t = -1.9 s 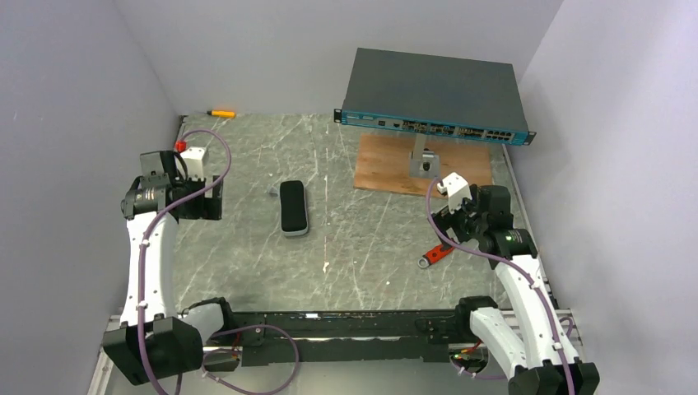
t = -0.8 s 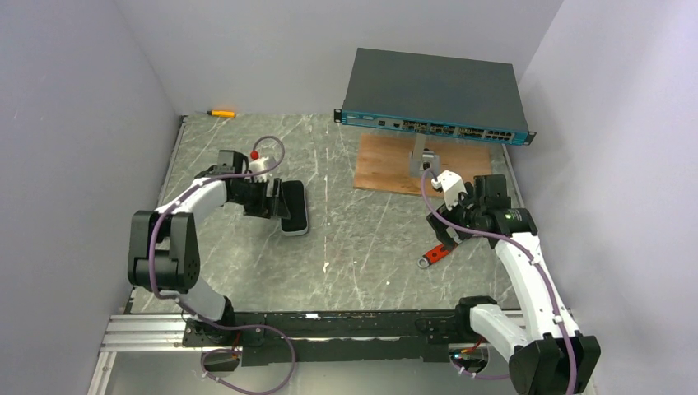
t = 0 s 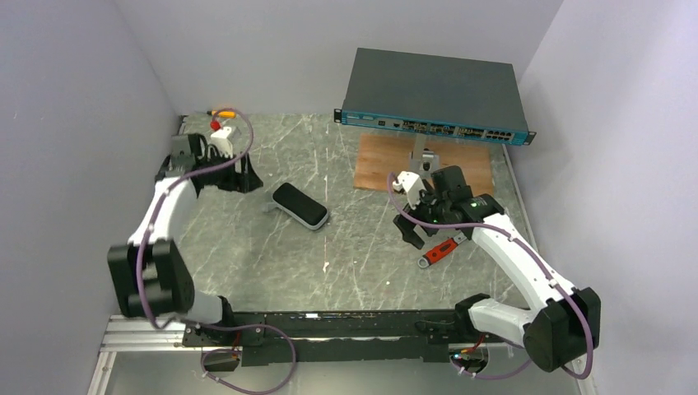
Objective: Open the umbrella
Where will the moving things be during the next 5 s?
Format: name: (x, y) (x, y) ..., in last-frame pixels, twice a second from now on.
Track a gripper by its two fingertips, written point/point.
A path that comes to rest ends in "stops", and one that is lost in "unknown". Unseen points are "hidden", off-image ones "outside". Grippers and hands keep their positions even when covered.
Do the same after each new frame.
black zippered umbrella case: (300, 206) (300, 206) (342, 230) (344, 231) (352, 234) (363, 237) stops
robot's left gripper: (245, 180)/(263, 184) (277, 193)/(288, 194) (313, 220)/(319, 221) (281, 201)/(295, 208) (280, 206)/(290, 211) (305, 232)/(310, 236) (324, 239)/(332, 249) (331, 236)/(337, 244) (334, 242)/(334, 242) stops
robot's right gripper: (404, 239)/(421, 214) (398, 242)/(413, 215) (381, 242)/(394, 214) (351, 257)/(360, 227) (357, 251)/(364, 230) (378, 251)/(382, 234) (380, 253)/(383, 236) (380, 253)/(383, 236) (381, 253)/(383, 236) (382, 255)/(380, 228) (368, 253)/(371, 226)

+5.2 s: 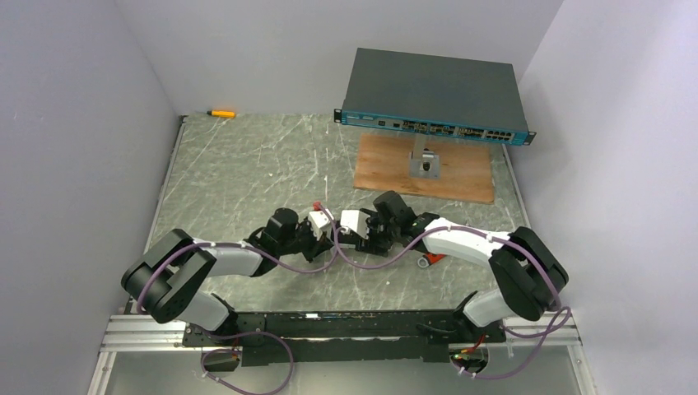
black zippered umbrella case: (363, 237) (369, 242) (372, 242) (374, 244) (376, 248) stops
robot's left gripper: (332, 245)/(332, 245) (330, 238)/(330, 238) (333, 244)/(336, 253) (343, 253)/(346, 264) (345, 256)/(345, 256) (346, 252)/(348, 262) (348, 254)/(349, 263) (349, 262)/(350, 271) (347, 260)/(347, 260) (344, 253)/(344, 253) (351, 260)/(351, 260)
robot's right gripper: (367, 248)/(370, 228) (381, 251)/(379, 237) (382, 251)/(381, 237) (384, 254)/(383, 239) (388, 258)/(386, 243) (388, 258)/(386, 244) (388, 259)/(386, 244) (389, 259)/(387, 245) (388, 259)/(386, 245) (384, 257)/(381, 243) (390, 250)/(397, 221)

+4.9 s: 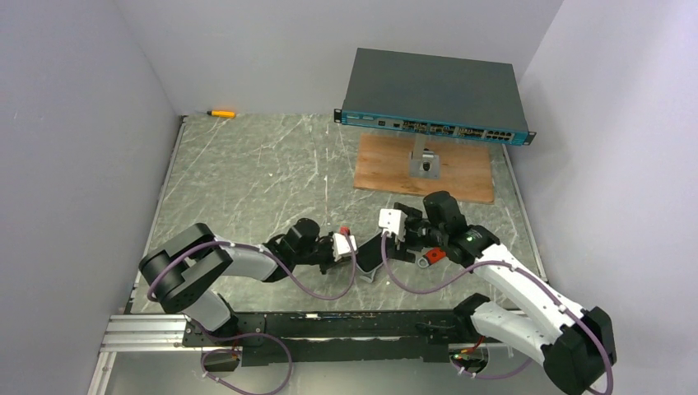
black zippered umbrella case: (380, 250) (382, 247) (383, 246) (382, 242) (376, 242) (373, 242) (372, 241) (372, 233) (371, 231) (368, 227) (368, 227)
robot's left gripper: (351, 259)/(351, 259) (354, 261)/(354, 261) (355, 260)/(355, 260) (363, 267)/(363, 267) (357, 260)/(357, 260) (358, 256)/(358, 256) (357, 253)/(357, 253) (358, 247)/(358, 247) (358, 246)/(358, 246) (354, 241)/(354, 241) (354, 241)/(354, 241)
robot's right gripper: (389, 250)/(393, 221) (386, 230)/(407, 216) (386, 241)/(413, 241) (380, 239)/(394, 241) (377, 239)/(382, 238) (363, 237)/(380, 229) (379, 241)/(397, 229) (373, 240)/(395, 220) (366, 247)/(388, 235) (379, 236)/(380, 236) (367, 239)/(391, 233)

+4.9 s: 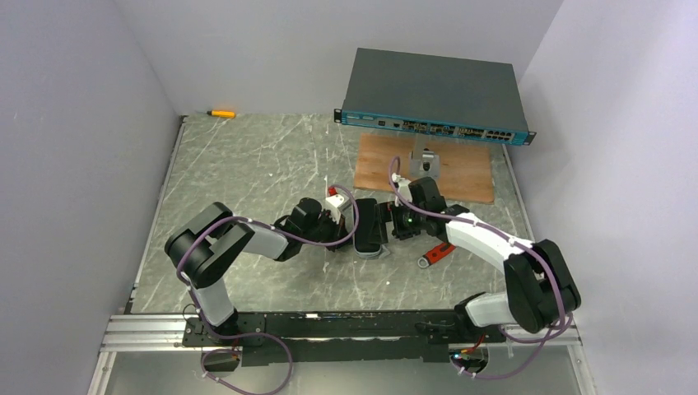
black zippered umbrella case: (368, 227) (368, 226) (365, 227) (360, 229) (370, 231) (375, 236) (380, 242) (386, 247) (386, 252) stops
robot's left gripper: (354, 241)/(354, 241) (359, 243)/(359, 243) (349, 229)/(349, 229) (333, 222)/(333, 222) (344, 234)/(344, 234) (344, 235)/(344, 235) (344, 229)/(344, 229) (335, 236)/(339, 247) (355, 256)/(357, 271) (359, 261)/(359, 261) (352, 250)/(352, 250)
robot's right gripper: (369, 238)/(392, 233) (365, 244)/(387, 239) (372, 241)/(375, 240) (370, 241)/(374, 238) (363, 236)/(376, 215) (365, 234)/(371, 219) (372, 245)/(373, 235) (381, 251)/(379, 242) (383, 256)/(381, 247) stops

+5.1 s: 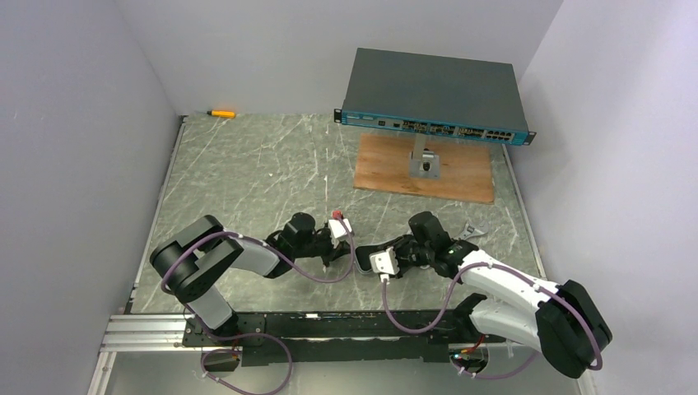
black zippered umbrella case: (384, 255) (377, 256) (370, 261) (367, 266) (363, 264) (361, 254) (349, 230) (350, 230) (351, 228) (353, 225) (355, 223)
robot's left gripper: (353, 249)/(353, 249) (352, 254)/(352, 254) (357, 256)/(357, 256) (362, 250)/(362, 250) (378, 213)/(378, 213) (323, 183)/(337, 204) (289, 186)/(310, 211) (304, 212)/(315, 243) (314, 219)/(324, 250) (320, 223)/(326, 255) (314, 224)/(321, 257)
robot's right gripper: (381, 260)/(378, 250) (377, 260)/(372, 253) (367, 270)/(361, 264) (369, 270)/(363, 263) (362, 284)/(355, 278) (357, 258)/(353, 248) (334, 228)/(346, 210) (348, 235)/(359, 214) (359, 235)/(368, 217) (371, 212)/(381, 198) (374, 218)/(385, 203)

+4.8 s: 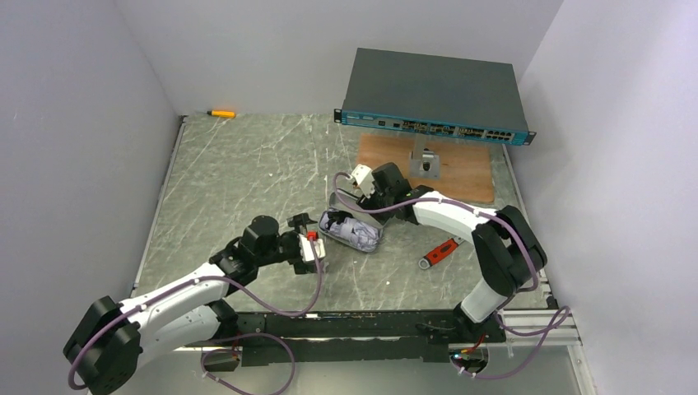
black zippered umbrella case: (354, 223) (355, 223) (356, 223) (358, 223) (366, 226) (398, 230) (423, 225) (443, 222) stops
folded lavender umbrella: (350, 231) (350, 233) (350, 234) (353, 236) (362, 237) (346, 227) (331, 229) (323, 232) (326, 219) (329, 220) (328, 224)
red-handled adjustable wrench: (449, 247) (449, 247) (449, 247) (449, 247) (449, 247) (449, 247) (455, 250) (464, 254) stops
robot's left gripper: (317, 224)/(323, 256) (316, 233)/(318, 261) (345, 220)/(340, 240) (353, 227)/(343, 246) (357, 234)/(357, 234) (348, 226)/(347, 228) (325, 231)/(325, 235) (320, 231)/(320, 235) (327, 218)/(327, 222) stops
robot's right gripper: (376, 214)/(386, 199) (369, 214)/(373, 207) (374, 215)/(375, 214) (372, 216)/(373, 215) (383, 221)/(384, 220) (419, 218)/(420, 217) (466, 222)/(467, 221) (458, 220)/(479, 200) (420, 219)/(440, 192) (377, 234)/(381, 199) (342, 239)/(344, 208)

